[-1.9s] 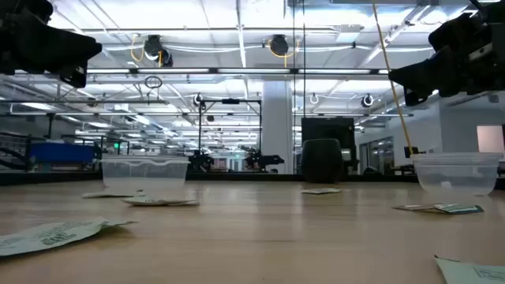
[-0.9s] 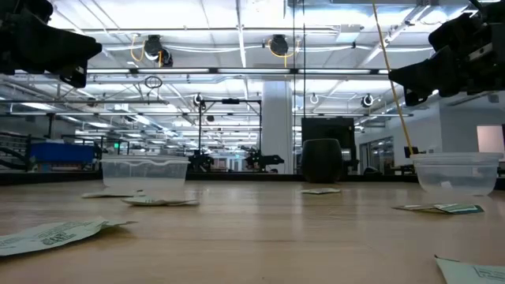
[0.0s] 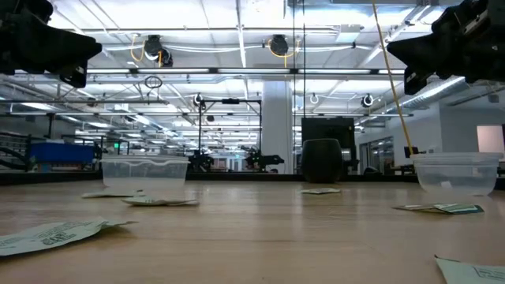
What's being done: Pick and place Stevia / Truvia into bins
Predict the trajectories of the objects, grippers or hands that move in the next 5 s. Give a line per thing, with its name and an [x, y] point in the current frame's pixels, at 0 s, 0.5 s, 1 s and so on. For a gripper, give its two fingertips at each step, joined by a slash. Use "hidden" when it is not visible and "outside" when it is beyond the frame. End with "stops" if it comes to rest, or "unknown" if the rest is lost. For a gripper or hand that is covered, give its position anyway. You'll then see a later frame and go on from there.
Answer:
small pale green sweetener packet: [321, 191] [321, 191] [321, 191] [321, 191] [321, 191] [321, 191] [321, 191] [321, 191] [321, 191] [321, 184] [320, 172]
robot's left gripper: [99, 48]/[94, 44] [99, 47]/[94, 43] [99, 47]/[94, 42] [99, 47]/[94, 42] [102, 15]/[97, 9] outside [110, 8]/[107, 2] [114, 13]/[111, 8] stops
robot's right gripper: [393, 50]/[393, 51] [393, 51]/[393, 51] [393, 51]/[393, 51] [393, 51]/[393, 51] [397, 31]/[397, 31] [402, 2]/[402, 3] [342, 62]/[339, 67] [326, 146]/[316, 144] [312, 186]/[309, 182] [321, 191]/[319, 187] [321, 190]/[320, 188]

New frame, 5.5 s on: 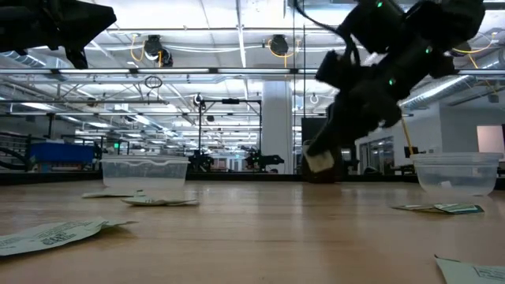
small pale green sweetener packet: [320, 161] [384, 128] [447, 143] [443, 172] hidden hidden hidden hidden [439, 179] stops
green and white sweetener packet: [439, 208] [439, 208] [439, 208] [439, 208] [435, 207] [430, 206] [425, 192] [422, 157] [418, 121] [448, 172] [453, 182]
robot's left gripper: [115, 15]/[112, 10] [115, 16]/[112, 11] [115, 17]/[113, 12] [115, 18]/[113, 13] [116, 20]/[114, 15] [116, 20]/[114, 15] [117, 23]/[115, 18] [117, 23]/[115, 18] [117, 23]/[115, 18] [117, 23]/[115, 18] [122, 36]/[119, 31]
robot's right gripper: [309, 148]/[309, 148] [373, 119]/[373, 119] [434, 137]/[434, 137] [435, 144]/[435, 142] [400, 104]/[390, 113] [464, 183]/[419, 184] [438, 211]/[406, 203] [410, 182]/[408, 181] [426, 117]/[425, 117] [459, 138]/[459, 138] [404, 100]/[402, 106]

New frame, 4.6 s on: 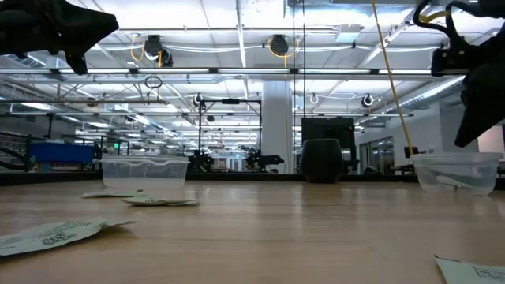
pale green sweetener packet: [114, 194] [114, 194] [114, 194] [114, 194] [114, 194] [123, 179] [138, 153] [153, 128] [152, 136] [144, 181] [144, 181]
robot's left gripper: [117, 23]/[114, 17] [127, 40]/[125, 36] [135, 47]/[133, 42] [132, 115]/[124, 95] [127, 164]/[118, 162] [117, 202]/[113, 207] [123, 203]/[123, 204] [165, 127]/[164, 124] [155, 132]/[157, 132] [155, 142]/[165, 138] [164, 128]/[160, 117]
robot's right gripper: [460, 140]/[460, 140] [390, 80]/[386, 88] [357, 35]/[353, 45] [334, 67]/[336, 71] [330, 72]/[333, 75] stops

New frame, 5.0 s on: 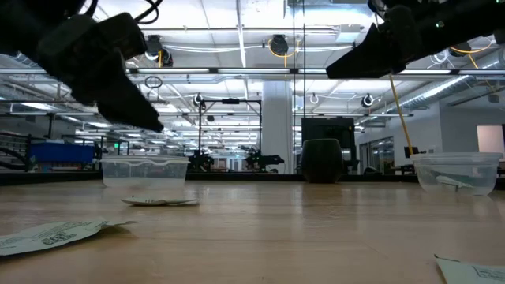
pale green sweetener packet: [160, 201] [160, 201] [167, 198] [165, 190] [158, 178] [151, 166] [155, 184] stops
robot's left gripper: [164, 128]/[160, 117] [185, 180]/[179, 178] [175, 212]/[170, 220] [180, 199]/[178, 201] [171, 137]/[172, 139] [151, 134]/[153, 137] [155, 142]/[162, 147] [209, 87]/[216, 70] [221, 42]/[221, 4] [209, 17]/outside [200, 11]/outside
robot's right gripper: [329, 70]/[331, 74] [329, 70]/[331, 74] [329, 70]/[331, 74] [329, 69]/[331, 74] [329, 69]/[331, 74] [329, 69]/[331, 74] [331, 62]/[328, 69] [377, 22]/[343, 50] [403, 36]/[345, 79] [501, 171]/[401, 185] outside

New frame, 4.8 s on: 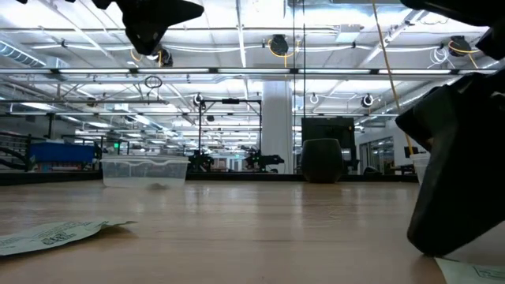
small pale green sweetener packet: hidden hidden [439, 179] [439, 179] [439, 179] [428, 180] [411, 180] [401, 181] stops
green and white sweetener packet: hidden hidden [453, 182] [453, 182] [453, 182] [444, 183] [429, 184] [420, 185] stops
pale green printed sweetener packet: [476, 273] [474, 273] [437, 178] [426, 116] [447, 121] [443, 138] [424, 163] [412, 178] stops
pale green printed sweetener packet: [54, 236] [54, 236] [54, 236] [54, 236] [54, 236] [54, 236] [54, 236] [55, 235] [58, 234] [61, 233] [82, 204]
round clear plastic tub: [457, 174] [457, 174] [457, 174] [457, 174] [457, 174] [446, 173] [427, 173] [416, 173] stops
robot's left gripper: [201, 10]/outside [200, 11]/outside [199, 11]/outside [198, 15]/outside [197, 17]/outside [197, 17]/outside [187, 44]/[167, 1] [139, 54]/[82, 4] [95, 123]/outside [114, 189]/outside [124, 232]/[31, 258]
robot's right gripper: outside/[428, 260] outside [457, 262]/[443, 254] [346, 57]/[346, 57] [418, 108]/[420, 107] [442, 147]/[445, 143] [406, 148]/[417, 139] [341, 122]/[352, 122] [275, 39]/[284, 56] [277, 43]/[285, 58] [278, 44]/[286, 59]

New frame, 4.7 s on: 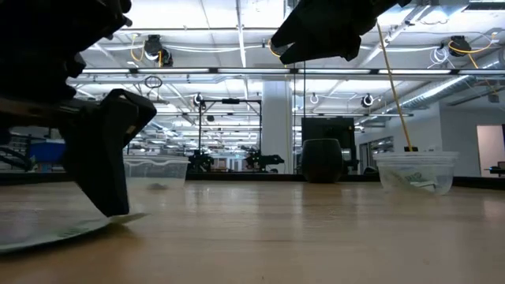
pale green printed sweetener packet: [65, 234] [97, 178] [128, 122] [143, 102] [140, 171] [140, 179] stops
robot's left gripper: [121, 220]/[6, 246] [126, 227]/[81, 239] [153, 115]/[150, 116] [146, 90]/[146, 91] [136, 121]/[139, 127] [122, 120]/[118, 123] outside outside outside outside [75, 147]/[73, 146]
robot's right gripper: [277, 43]/[285, 58] [278, 44]/[286, 60] [285, 57]/[293, 72] [287, 57]/[295, 73] [287, 57]/[294, 73] [233, 17]/[237, 44] [222, 11]/[225, 41] stops

